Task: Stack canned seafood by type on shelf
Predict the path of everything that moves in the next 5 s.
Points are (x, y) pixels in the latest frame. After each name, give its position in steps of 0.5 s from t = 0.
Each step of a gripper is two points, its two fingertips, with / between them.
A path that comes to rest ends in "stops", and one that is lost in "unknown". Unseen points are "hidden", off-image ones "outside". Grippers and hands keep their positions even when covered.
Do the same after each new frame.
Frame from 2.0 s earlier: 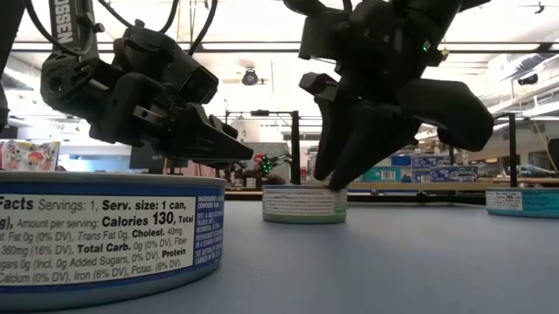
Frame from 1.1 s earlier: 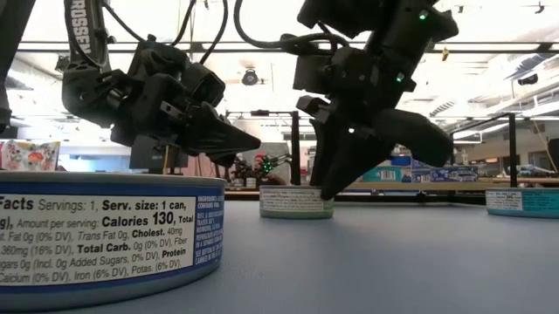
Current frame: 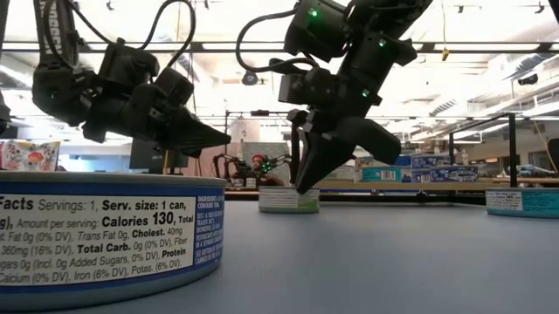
green tuna can: (289, 200) (287, 201) (284, 201) (274, 196) (270, 190) (272, 193) (272, 201) (272, 201) (268, 201) (252, 201) (249, 201)
robot's left gripper: (229, 139)/(229, 138) (227, 132)/(226, 132) (225, 131)/(225, 131) (226, 132)/(225, 132) (226, 137)/(225, 137) (224, 143)/(224, 143) (225, 143)/(224, 143) (236, 152)/(235, 151) (252, 172)/(252, 172) stops
robot's right gripper: (304, 198)/(304, 198) (289, 157)/(289, 157) (300, 202)/(291, 195) (287, 192)/(287, 192) (275, 167)/(275, 167) (269, 161)/(269, 161) (271, 161)/(271, 161) (300, 178)/(300, 178) (307, 201)/(307, 201) (292, 199)/(292, 199) (292, 199)/(290, 197)

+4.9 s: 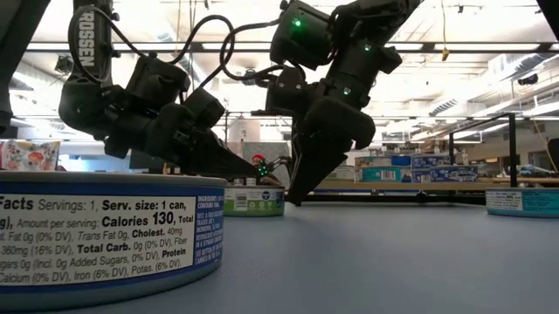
green tuna can: (252, 201) (240, 201) (238, 201) (238, 201) (253, 200) (259, 200) (258, 200) (252, 187) (244, 180) (256, 184) (265, 202)
robot's left gripper: (255, 171)/(255, 171) (254, 174)/(253, 173) (250, 165)/(250, 165) (246, 157)/(246, 157) (247, 155)/(247, 155) (248, 171)/(247, 171) (245, 198)/(245, 198) (247, 196)/(247, 196) (247, 191)/(247, 190) (245, 193)/(245, 193) (249, 188)/(249, 188)
robot's right gripper: (293, 199)/(291, 198) (282, 193)/(276, 188) (264, 182)/(257, 173) (261, 194)/(259, 192) (265, 172)/(265, 172) (280, 166)/(278, 166) (283, 203)/(283, 203) (265, 165)/(265, 165) (249, 142)/(250, 142) (261, 130)/(262, 130) (288, 135)/(285, 137)

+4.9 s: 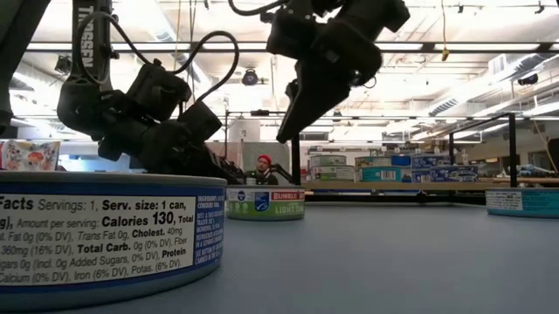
green tuna can: (265, 202) (265, 202) (265, 202) (261, 202) (256, 192) (250, 181) stops
robot's left gripper: (245, 191)/(245, 191) (255, 185)/(255, 185) (252, 196)/(252, 196) (251, 197)/(251, 197) (250, 200)/(250, 200) stops
robot's right gripper: (284, 135)/(280, 139) (305, 170)/(304, 170) (296, 173)/(295, 173) (286, 201)/(286, 201) (262, 159)/(262, 159) (255, 138)/(255, 138) (256, 139)/(259, 142) (255, 134)/(261, 140) (258, 137)/(260, 141) (265, 150)/(262, 150) (256, 150)/(255, 151)

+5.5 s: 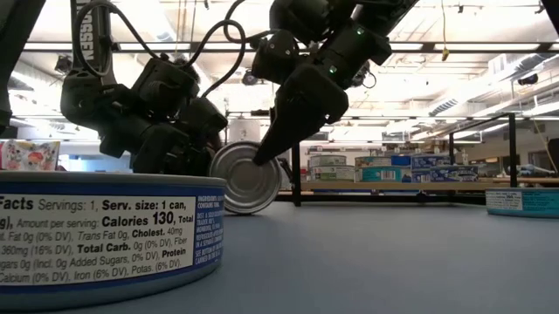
green tuna can: (245, 178) (259, 139) (295, 119) (341, 120) (350, 122) (342, 145) (339, 147) (335, 151) (333, 156) stops
robot's left gripper: (248, 197)/(248, 197) (244, 174)/(243, 174) (240, 166)/(240, 166) stops
robot's right gripper: (257, 159)/(256, 159) (268, 121)/(267, 121) (304, 106)/(304, 102) (349, 110)/(347, 103) (357, 117)/(356, 105) (349, 143)/(348, 131) (346, 149)/(344, 135) (336, 149)/(337, 127) (337, 158)/(342, 142) (331, 154)/(338, 139) (337, 148)/(343, 137)

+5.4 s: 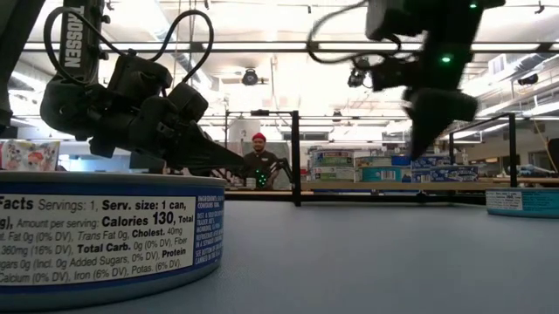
teal tuna can: (528, 202) (528, 202) (528, 202) (472, 204) (450, 204) (427, 204) (401, 204) (385, 204) (383, 204) (381, 203) (380, 164)
robot's left gripper: (241, 161)/(241, 161) (239, 161)/(239, 161) (240, 160)/(240, 160) (239, 162)/(239, 162) (240, 161)/(240, 161) (240, 162)/(240, 162) (239, 165)/(239, 165) (240, 168)/(240, 168) (239, 173)/(238, 173) stops
robot's right gripper: (411, 160)/(411, 159) (492, 159)/(492, 158) (523, 182)/(523, 182) (473, 185)/(473, 185) (467, 164)/(467, 164) (489, 203)/(489, 203) (445, 191)/(444, 192) (416, 150)/(404, 155) (407, 199)/(393, 189) (394, 197)/(393, 196) (389, 142)/(389, 142)

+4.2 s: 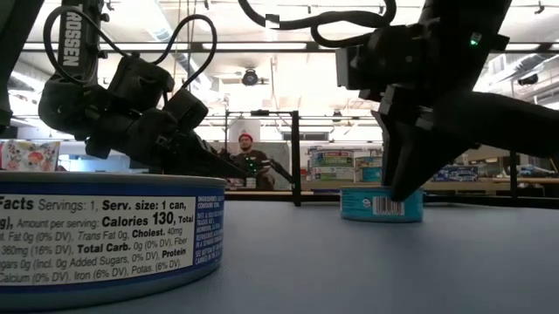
teal tuna can: (382, 204) (381, 201) (379, 138) (387, 109) (390, 93) (387, 87) (387, 92) (383, 104) (378, 115) (374, 126) (376, 138)
robot's right gripper: (400, 204)/(391, 196) (396, 187)/(396, 187) (389, 120)/(389, 120) (398, 95)/(398, 95) (399, 83)/(399, 83) (395, 78)/(395, 78) (394, 84)/(394, 84) (392, 87)/(392, 87) (390, 97)/(390, 97) (378, 118)/(378, 118) (379, 128)/(379, 128)

